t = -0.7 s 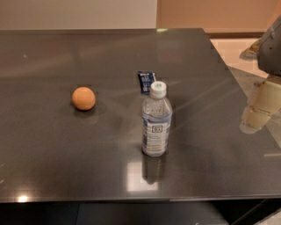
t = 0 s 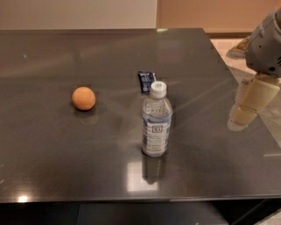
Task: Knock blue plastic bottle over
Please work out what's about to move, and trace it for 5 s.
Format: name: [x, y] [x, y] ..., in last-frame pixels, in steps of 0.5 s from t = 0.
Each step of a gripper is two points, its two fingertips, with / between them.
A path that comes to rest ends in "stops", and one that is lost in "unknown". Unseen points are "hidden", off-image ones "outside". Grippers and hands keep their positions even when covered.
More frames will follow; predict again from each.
clear plastic bottle with blue label: [156, 121] [156, 121] [156, 121] [156, 121] [155, 122] [156, 122] [164, 111] [174, 102] [182, 104] [184, 112] [181, 116]
robot gripper: [234, 127]/[228, 54] [214, 134]/[205, 64] [195, 141]/[183, 73] [178, 144]/[165, 83] [162, 138]/[157, 94] [153, 131]/[152, 102] [158, 119]/[157, 95] [166, 110]/[164, 88] [176, 112]/[171, 91] [177, 120]/[171, 100] [178, 131]/[169, 103]

